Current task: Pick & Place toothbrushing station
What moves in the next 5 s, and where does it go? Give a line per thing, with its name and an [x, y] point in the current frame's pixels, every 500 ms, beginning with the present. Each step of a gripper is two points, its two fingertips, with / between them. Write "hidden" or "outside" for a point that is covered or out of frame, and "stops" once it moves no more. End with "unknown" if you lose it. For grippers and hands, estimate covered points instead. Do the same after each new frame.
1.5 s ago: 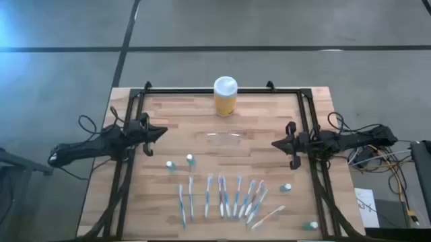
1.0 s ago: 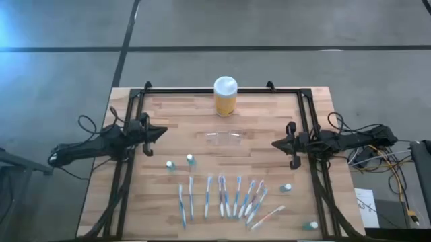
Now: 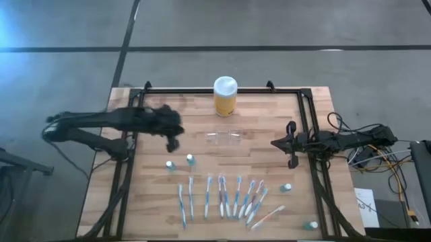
small teal bottle with white cap: [191, 161] hidden hidden hidden hidden hidden hidden hidden hidden hidden [185, 149]
robot's left gripper: [185, 130]/[185, 132] [188, 140]/[191, 152] [190, 148]/[192, 162] [190, 150]/[192, 163] [191, 152]/[192, 162] [191, 153]/[192, 162] [190, 155]/[191, 161] [191, 155]/[192, 161] [191, 155]/[192, 160] [193, 156]/[193, 160] [185, 146]/[186, 151]

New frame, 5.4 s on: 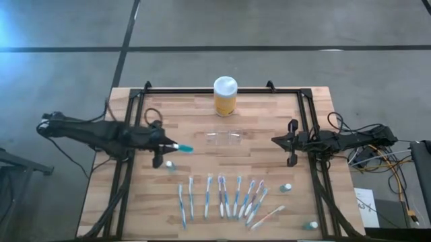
small teal bottle with white cap: [183, 148] [190, 142] [198, 135] [211, 129] hidden hidden hidden hidden hidden hidden [220, 133]
robot's left gripper: [176, 143]/[177, 147] [174, 143]/[174, 146] [177, 128]/[179, 132] [209, 125]/[210, 130] [221, 121]/[221, 125] [220, 124]/[220, 128] [221, 127]/[221, 131] [219, 128]/[220, 132] [219, 129]/[220, 133] [219, 125]/[219, 135] [219, 117]/[221, 127]

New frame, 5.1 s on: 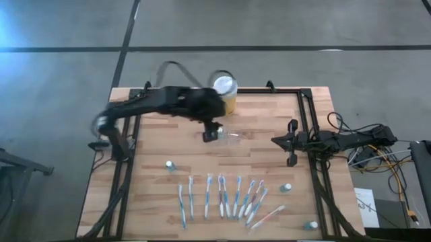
robot's left gripper: [220, 113]/[222, 123] [184, 123]/[185, 124] [171, 139]/[171, 139] [167, 142]/[167, 142] [168, 141]/[168, 141] [168, 142]/[168, 142] [169, 145]/[168, 146] [172, 144]/[172, 144] [174, 144]/[175, 147] [171, 158]/[173, 169] [166, 160]/[169, 170]

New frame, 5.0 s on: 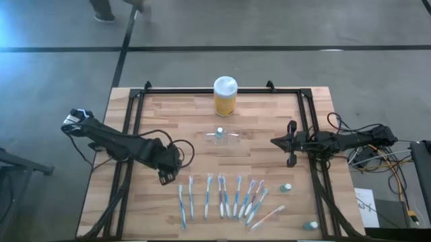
small teal bottle with white cap: hidden hidden hidden hidden hidden hidden hidden [174, 162] [174, 153] [173, 150] [173, 146]
robot's left gripper: [166, 161]/[170, 170] [167, 159]/[170, 169] [169, 158]/[172, 168] [170, 159]/[173, 168] [170, 160]/[173, 168] [170, 161]/[172, 168] [171, 162]/[172, 166] [173, 158]/[174, 163] [165, 145]/[165, 149] stops

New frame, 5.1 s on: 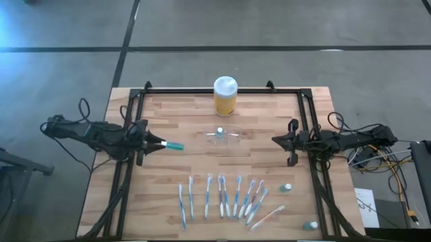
small teal bottle with white cap: [173, 145] [201, 147] hidden hidden hidden hidden hidden hidden hidden [219, 137] [219, 137]
robot's left gripper: [169, 144]/[169, 148] [198, 142]/[199, 146] [221, 132]/[221, 137] [221, 128]/[221, 133] [221, 130]/[220, 134] [220, 132]/[220, 136] [219, 136]/[219, 140] [219, 134]/[219, 141] [217, 131]/[217, 138] [203, 130]/[203, 130] [190, 130]/[190, 130]
robot's right gripper: [272, 139]/[272, 139] [272, 139]/[272, 139] [272, 139]/[272, 139] [272, 139]/[272, 139] [272, 139]/[272, 139] [272, 139]/[272, 139] [272, 139]/[272, 139] [272, 139]/[272, 139] [272, 139]/[272, 139] [267, 145]/[267, 145] [260, 151]/[260, 151]

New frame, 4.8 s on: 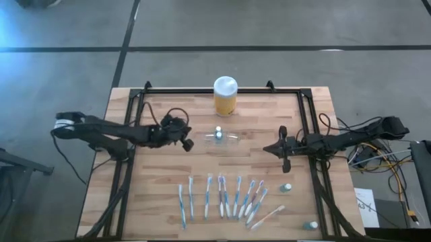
robot's left gripper: [192, 128]/[192, 128] [192, 131]/[192, 131] [192, 133]/[192, 133] [193, 134]/[193, 134] [200, 135]/[200, 135] [203, 138]/[203, 138] [203, 140]/[203, 140] [197, 136]/[197, 136] [187, 140]/[187, 140] [178, 147]/[178, 147] [178, 146]/[178, 146]
robot's right gripper: [263, 149]/[263, 149] [254, 148]/[254, 148] [241, 152]/[241, 151] [236, 148]/[236, 148] [238, 144]/[238, 144] [239, 143]/[239, 143] [239, 142]/[239, 142] [238, 149]/[238, 149] [256, 150]/[256, 150] [273, 147]/[273, 147] [288, 169]/[288, 169]

